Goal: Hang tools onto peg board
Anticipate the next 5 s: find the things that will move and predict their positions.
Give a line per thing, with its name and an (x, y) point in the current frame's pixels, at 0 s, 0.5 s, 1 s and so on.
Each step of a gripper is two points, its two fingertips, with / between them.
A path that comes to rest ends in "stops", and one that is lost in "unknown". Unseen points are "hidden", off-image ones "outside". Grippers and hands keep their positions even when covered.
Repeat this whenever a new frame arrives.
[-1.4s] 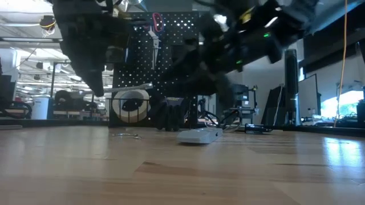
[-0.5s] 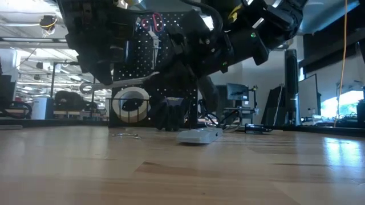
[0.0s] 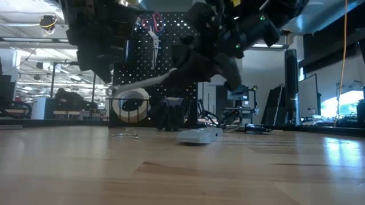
silver combination wrench: (143, 83) (145, 85) (147, 87) (149, 88) (151, 82) (142, 33) (135, 26) (129, 32) (122, 38) stops
robot's left gripper: (108, 83)/(108, 81) (144, 89)/(145, 83) (165, 90)/(167, 85) (164, 90)/(165, 88) (167, 86)/(167, 85) (158, 30)/(158, 30) outside (133, 0)/(133, 0) (134, 20)/(134, 20) (132, 20)/(135, 20) outside
robot's right gripper: (166, 83)/(165, 82) (177, 93)/(176, 93) (172, 86)/(172, 85) (172, 85)/(172, 85) (173, 82)/(172, 81) (228, 63)/(225, 64) (245, 97)/(242, 98) (239, 91)/(236, 92) (240, 93)/(237, 94) stops

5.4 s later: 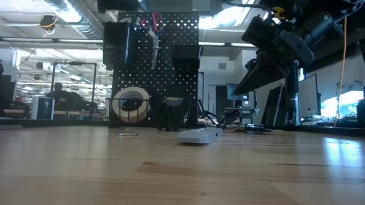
robot's left gripper: (138, 9)/(140, 4) (109, 64)/(113, 61) (65, 101)/(71, 101) (10, 125)/(14, 128) outside/(3, 127) outside outside (3, 118)/(3, 122) outside outside outside
robot's right gripper: (239, 92)/(236, 93) (238, 92)/(236, 93) (238, 91)/(236, 93) (238, 91)/(236, 92) (238, 91)/(235, 92) (237, 90)/(235, 91) (237, 90)/(234, 91) (235, 88)/(233, 89) stops

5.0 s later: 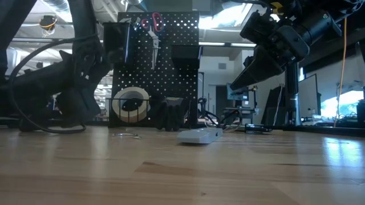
silver ratchet handle: hidden (1, 127) (19, 127) (36, 127) (49, 128) (63, 129) (63, 129) (61, 127) (70, 120) (101, 79) (126, 28)
robot's left gripper: outside outside outside (1, 127)/(0, 127) (53, 113)/(53, 113) (92, 115)/(88, 116) (75, 133)/(69, 135) (74, 135)/(73, 135) (88, 124)/(88, 124) (113, 79)/(112, 79) (134, 14)/(134, 13)

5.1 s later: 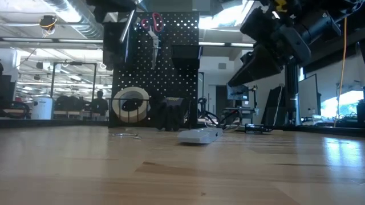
silver ratchet handle: (131, 18) (129, 12) (128, 6) (126, 0) (125, 3) (120, 26) hidden hidden hidden hidden hidden
robot's left gripper: (135, 9)/(135, 8) (140, 0)/outside outside outside outside (123, 9)/(124, 8) (121, 6)/(127, 4) (128, 22)/(131, 15) (145, 60)/(150, 55) (159, 82)/(166, 78) (179, 93)/(185, 91)
robot's right gripper: (233, 84)/(230, 85) (222, 68)/(219, 68) (220, 65)/(218, 66) (223, 68)/(221, 70) (229, 75)/(226, 77) (231, 77)/(227, 79) (231, 77)/(228, 79) (231, 77)/(228, 80) (220, 61)/(217, 64) (212, 44)/(209, 46) (218, 39)/(213, 42)

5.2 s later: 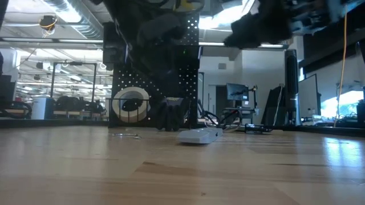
small metal hook: (126, 136) (126, 136) (126, 136) (126, 136) (125, 136) (129, 133) (137, 107) (147, 66) (153, 44) (157, 26) (162, 9)
robot's left gripper: (173, 93)/(178, 91) (134, 102)/(137, 102) (128, 122)/(130, 122) (123, 136)/(124, 137) (127, 138)/(127, 139) (127, 137)/(127, 137) (139, 109)/(139, 109) (148, 75)/(148, 75) (147, 51)/(147, 51) (152, 36)/(152, 36) (163, 8)/(163, 8)
robot's right gripper: (232, 39)/(225, 43) (254, 76)/(245, 77) (246, 77)/(239, 77) (246, 77)/(239, 77) (246, 78)/(239, 78) (246, 78)/(240, 78) (248, 80)/(241, 80) (235, 67)/(230, 68) (233, 61)/(226, 62) (224, 39)/(216, 42) outside/(190, 8)

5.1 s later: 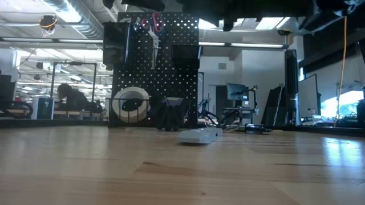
small metal hook: (163, 6) (161, 8) (159, 9) (178, 3) (184, 4) (188, 29) hidden hidden hidden hidden hidden
robot's left gripper: (163, 7)/(163, 7) (162, 7)/(162, 7) (161, 8)/(164, 6) outside (130, 33)/(130, 24) (133, 34)/(134, 26) (135, 35)/(135, 28) (135, 35)/(135, 28) (136, 31)/(137, 22) (159, 73)/(162, 67) (197, 121)/(201, 118)
robot's right gripper: outside/(184, 8) outside/(175, 3) (176, 4)/(176, 4) outside outside (192, 19)/(192, 19) (190, 41)/(190, 41) (190, 29)/(195, 31) (236, 8)/(228, 18) (230, 102)/(222, 100) (216, 118)/(211, 117)

